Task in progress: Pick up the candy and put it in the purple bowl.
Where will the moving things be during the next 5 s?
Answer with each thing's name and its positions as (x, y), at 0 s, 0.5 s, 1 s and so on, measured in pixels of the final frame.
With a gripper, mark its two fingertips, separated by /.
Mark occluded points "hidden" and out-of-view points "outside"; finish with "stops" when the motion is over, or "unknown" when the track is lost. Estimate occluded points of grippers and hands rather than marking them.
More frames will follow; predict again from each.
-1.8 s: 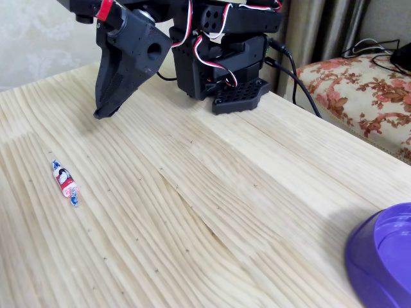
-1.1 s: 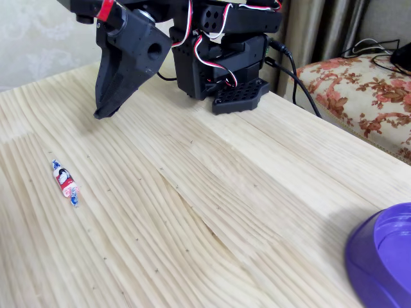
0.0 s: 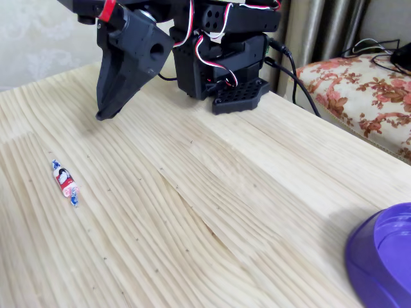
black robot gripper: (97, 117)/(101, 120) (97, 117)/(101, 120) (93, 112)/(97, 115) (80, 110)/(84, 114) (56, 115)/(58, 121) (36, 123)/(42, 129) (31, 146)/(61, 144) (27, 169)/(80, 159) (27, 184)/(90, 170) (34, 186)/(85, 175) (41, 188)/(79, 180)

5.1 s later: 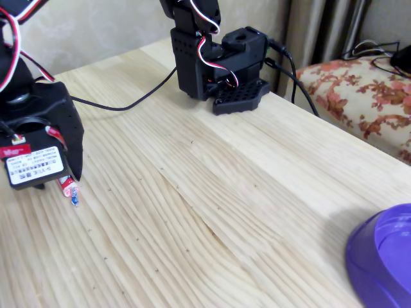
wrapped candy: (66, 182) (58, 172) (50, 161) (90, 134) (203, 84) (316, 33) (384, 3) hidden hidden hidden (404, 268)
black robot gripper: (42, 188)/(78, 181) (41, 174)/(71, 172) (39, 159)/(65, 163) (38, 151)/(60, 158) outside outside outside outside outside outside (409, 142)/(410, 154)

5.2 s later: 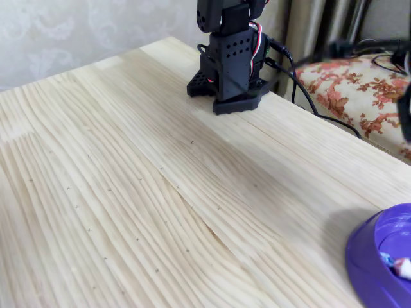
black robot gripper: (409, 142)/(410, 154) (288, 106)/(291, 114) (167, 69)/(171, 74) (46, 32)/(51, 35) (57, 58)/(62, 62) (68, 85)/(73, 89) (79, 101)/(84, 105) (88, 113)/(92, 116) stops

